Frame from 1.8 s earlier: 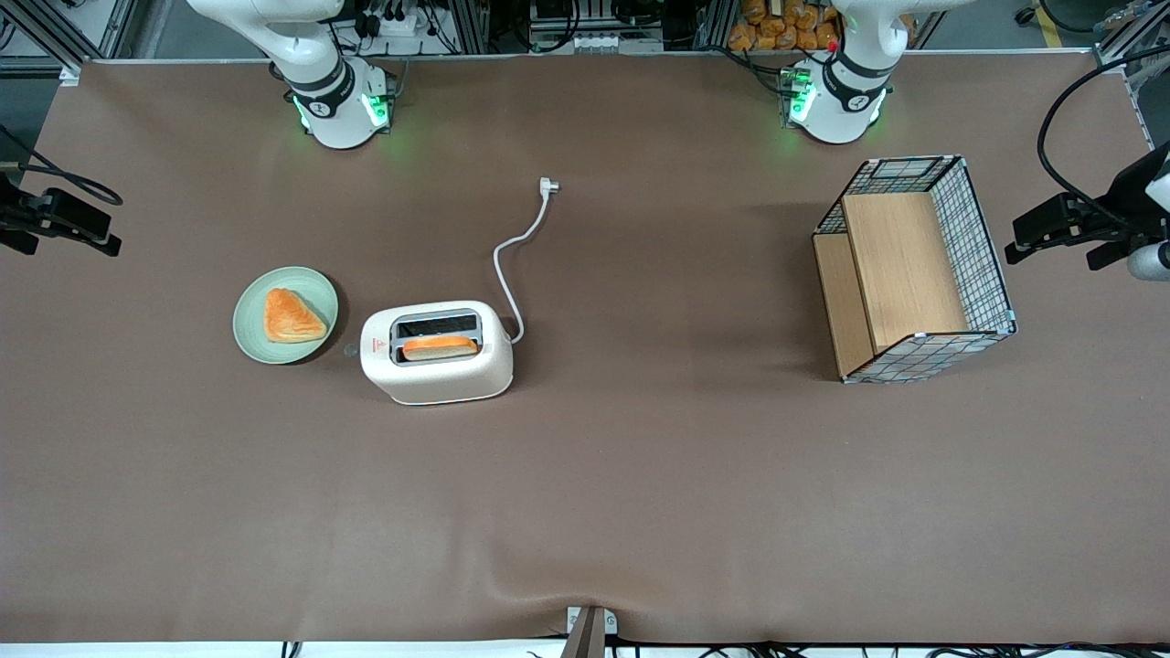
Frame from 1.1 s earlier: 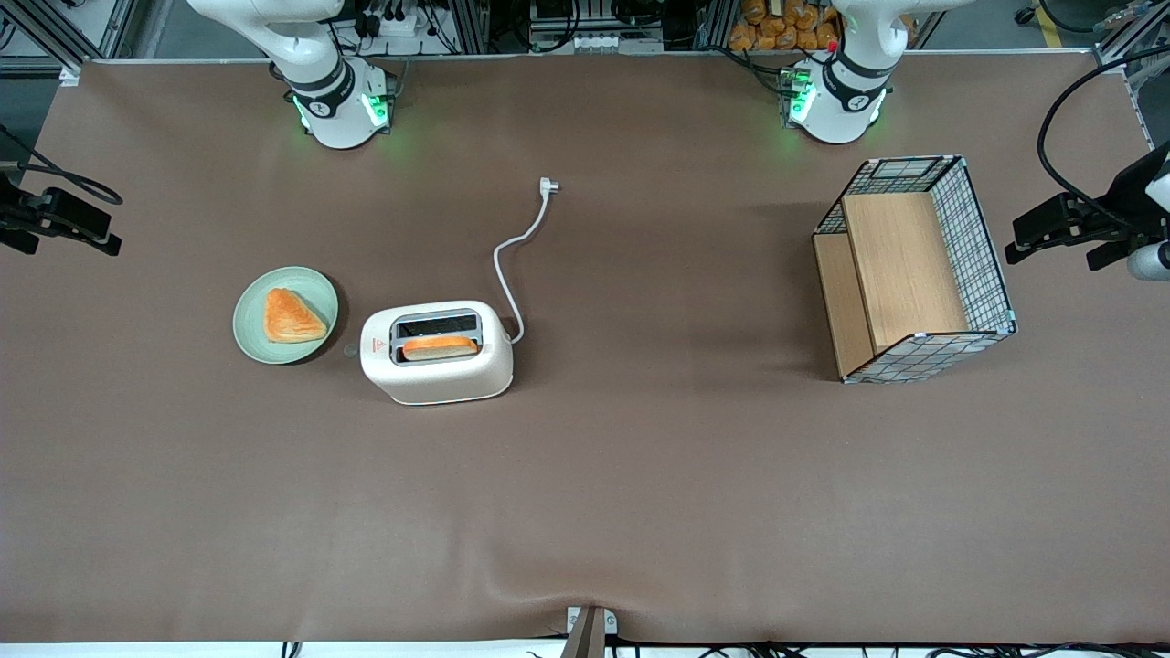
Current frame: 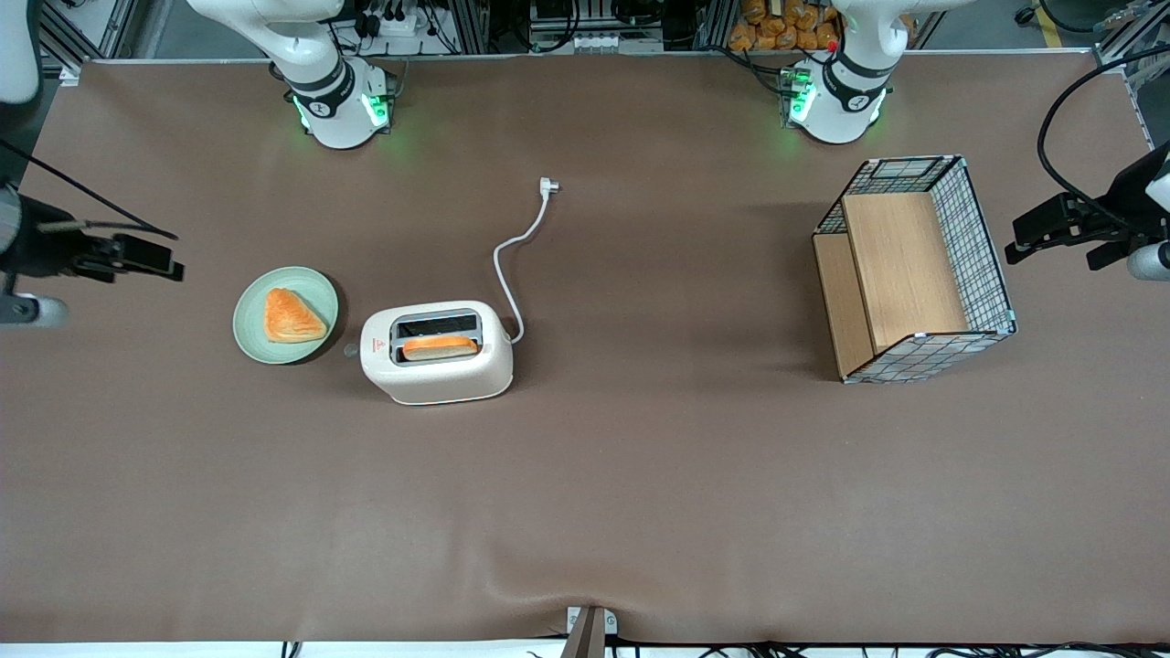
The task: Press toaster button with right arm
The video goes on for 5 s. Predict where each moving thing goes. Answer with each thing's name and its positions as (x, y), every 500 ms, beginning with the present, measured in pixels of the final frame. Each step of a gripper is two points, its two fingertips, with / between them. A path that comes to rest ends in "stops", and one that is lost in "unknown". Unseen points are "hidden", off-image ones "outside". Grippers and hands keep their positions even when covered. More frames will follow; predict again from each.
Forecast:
gripper: (117, 275)/(180, 273) (206, 299)/(228, 298) (274, 333)/(274, 333) (337, 352)/(337, 352) (346, 344)/(347, 344) (347, 344)/(347, 344) (352, 347)/(352, 347) (355, 349)/(355, 349) (358, 353)/(358, 353) stops

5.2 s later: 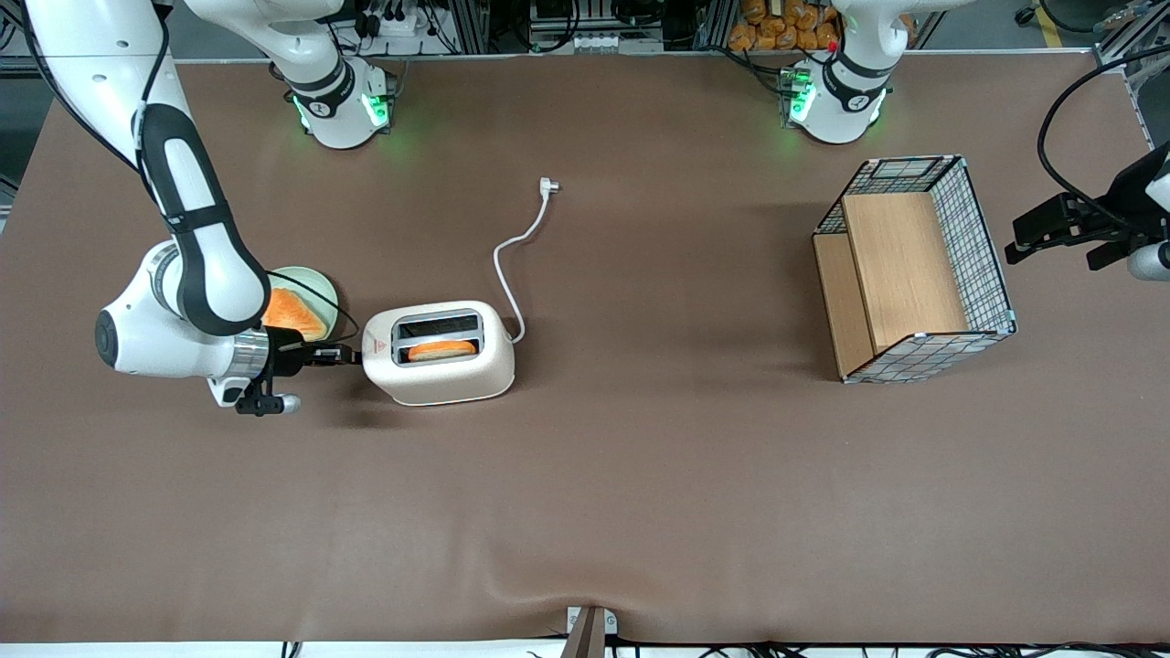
gripper: (364, 358)/(364, 358) (364, 358)/(365, 358) (364, 358)/(365, 358) (364, 358)/(364, 358) (354, 367)/(355, 366) (331, 371)/(354, 367) (283, 385)/(320, 374) (227, 386)/(272, 367) (176, 343)/(233, 331) (93, 254)/(163, 253) (78, 225)/(153, 228)

